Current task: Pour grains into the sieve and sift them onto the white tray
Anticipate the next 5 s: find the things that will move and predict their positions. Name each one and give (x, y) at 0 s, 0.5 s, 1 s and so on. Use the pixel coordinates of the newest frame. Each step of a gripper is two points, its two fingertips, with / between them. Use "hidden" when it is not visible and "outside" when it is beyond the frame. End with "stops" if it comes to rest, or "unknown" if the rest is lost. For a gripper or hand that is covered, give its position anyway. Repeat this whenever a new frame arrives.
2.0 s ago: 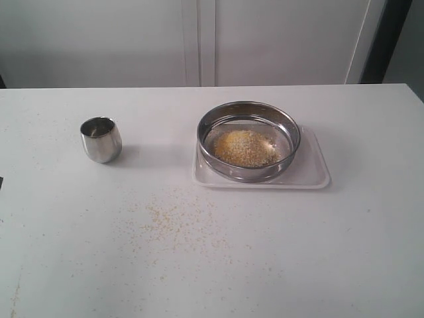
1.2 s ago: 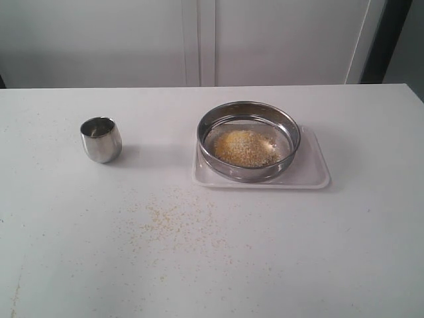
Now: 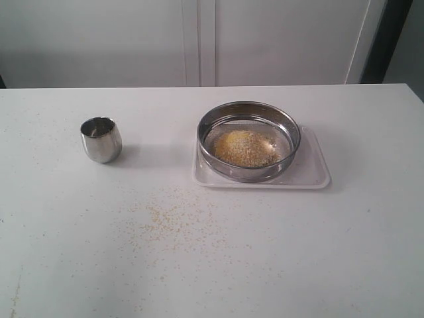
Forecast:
robot's right gripper: outside outside (345, 94)/(345, 94) (322, 107)/(329, 105) (296, 98)/(322, 93) (278, 100)/(309, 98) (280, 130)/(307, 126) (277, 140)/(303, 136) (282, 143)/(296, 141) (284, 138)/(291, 137) (281, 137)/(292, 135)

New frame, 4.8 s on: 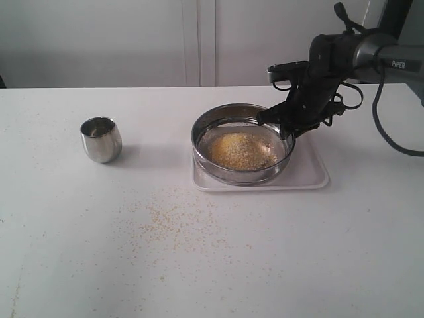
round metal sieve: (243, 144) (243, 146) (244, 144) (249, 136) (254, 128) (256, 127) (254, 127) (259, 127) (261, 128) (260, 138) (259, 132)
robot's right gripper: (282, 138)/(293, 137) (281, 144)/(291, 142) (284, 143)/(286, 143) (286, 143)/(288, 142) (293, 126)/(295, 126) (298, 126)/(300, 126) (296, 125)/(299, 125) (302, 128)/(304, 128) (300, 129)/(303, 128) (299, 128)/(301, 128) (304, 131)/(306, 130)

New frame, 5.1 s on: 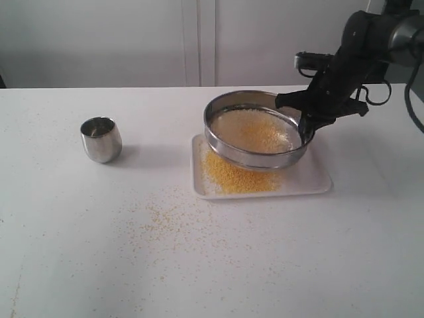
round metal sieve: (259, 131) (260, 127) (260, 123) (261, 124) (254, 139) (250, 148) (249, 148) (249, 149) (253, 159) (258, 145) (245, 149)
robot's right gripper: (300, 133)/(302, 133) (301, 129)/(303, 129) (299, 126)/(301, 126) (289, 132)/(291, 132) (302, 128)/(304, 128) (294, 125)/(296, 125) (283, 133)/(285, 133) (303, 127)/(306, 127) (293, 137)/(295, 137) (282, 143)/(284, 143) (293, 136)/(296, 135)

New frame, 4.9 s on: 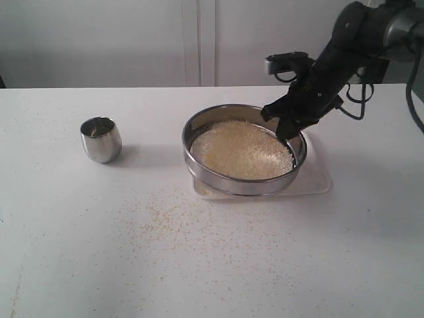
round metal sieve: (244, 150) (248, 148) (251, 145) (254, 127) (264, 126) (263, 119) (268, 117) (262, 132) (258, 125) (265, 131) (259, 126)
robot's right gripper: (282, 136)/(284, 136) (295, 130)/(298, 130) (306, 124)/(308, 124) (291, 131)/(293, 130) (303, 117)/(306, 117) (287, 118)/(289, 118) (308, 110)/(311, 110) (300, 116)/(302, 115) (300, 123)/(302, 123) (305, 124)/(307, 124) (300, 126)/(302, 126)

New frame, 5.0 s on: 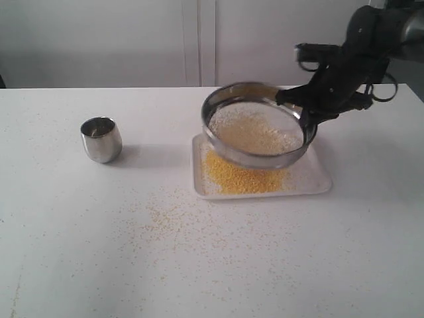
round metal sieve: (259, 126) (262, 125) (275, 121) (269, 134) (264, 130) (256, 137) (253, 133) (254, 126) (240, 148) (205, 182) (172, 219)
robot's right gripper: (300, 126)/(302, 126) (301, 129)/(303, 129) (309, 128)/(311, 128) (306, 124)/(308, 124) (282, 132)/(284, 131) (303, 121)/(305, 121) (304, 120)/(306, 120) (282, 131)/(284, 131) (276, 147)/(278, 147) (246, 151)/(248, 150) (213, 181)/(215, 180)

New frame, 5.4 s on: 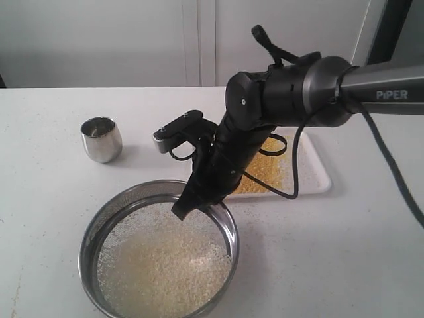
round metal sieve: (159, 252) (150, 251) (144, 247) (142, 237) stops
robot's right gripper: (197, 206)/(199, 204) (187, 208)/(189, 206) (184, 206)/(186, 205) (175, 205)/(196, 189) (173, 173)/(183, 166) (228, 150)/(228, 150) (302, 145)/(302, 145) (365, 127)/(365, 127) (407, 76)/(407, 76) outside outside

